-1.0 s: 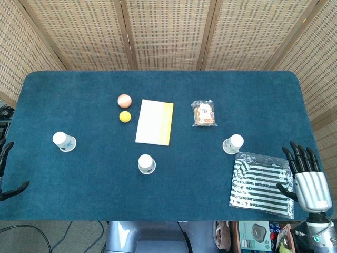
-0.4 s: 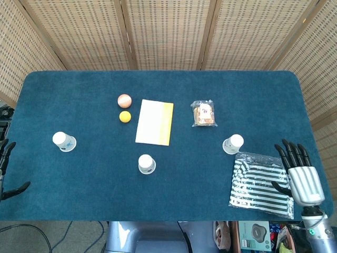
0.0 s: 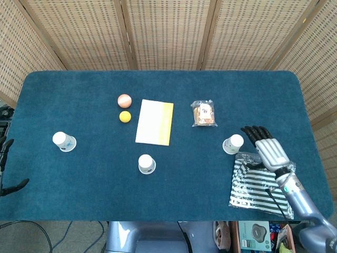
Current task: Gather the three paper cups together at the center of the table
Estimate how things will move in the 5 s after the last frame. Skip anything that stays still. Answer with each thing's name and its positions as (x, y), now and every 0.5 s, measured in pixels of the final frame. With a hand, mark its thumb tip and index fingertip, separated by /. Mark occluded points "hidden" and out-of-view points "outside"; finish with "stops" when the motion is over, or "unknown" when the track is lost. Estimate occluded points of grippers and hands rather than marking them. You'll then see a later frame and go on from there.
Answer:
white paper cup: (233, 144) (233, 144) (231, 142) (208, 155) (181, 165) (166, 163) (165, 159) stops
left robot hand: (28, 180)/(14, 140) (28, 178)/(13, 138) (28, 177)/(14, 138) (30, 178)/(17, 139) (30, 180)/(16, 140) (29, 179)/(16, 140) (28, 179)/(15, 139) (29, 178)/(16, 138) (43, 164)/(34, 125) (63, 155)/(62, 125) (62, 151)/(61, 127)
right robot hand: (247, 165)/(241, 129) (239, 151)/(234, 124) (234, 148)/(232, 130) (213, 161)/(207, 142) (187, 171)/(176, 152) (171, 169)/(158, 151) (161, 164)/(148, 143) (188, 157)/(172, 131) (253, 166)/(250, 130) (275, 179)/(282, 142) (271, 179)/(276, 142)

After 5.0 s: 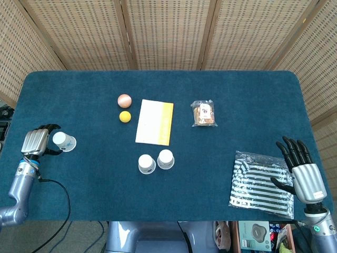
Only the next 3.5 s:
white paper cup: (64, 142) (64, 141) (75, 135) (113, 141) (153, 157) (155, 157) stops
left robot hand: (62, 151)/(61, 127) (65, 145)/(64, 130) (76, 142)/(75, 125) (110, 148)/(117, 131) (151, 162)/(162, 143) (154, 164)/(166, 146) (156, 166)/(168, 149) (126, 157)/(136, 127)
right robot hand: (271, 179)/(276, 142) (272, 178)/(279, 142) (273, 177)/(279, 141) (276, 176)/(283, 140) (280, 175)/(290, 138) (281, 174)/(291, 138) stops

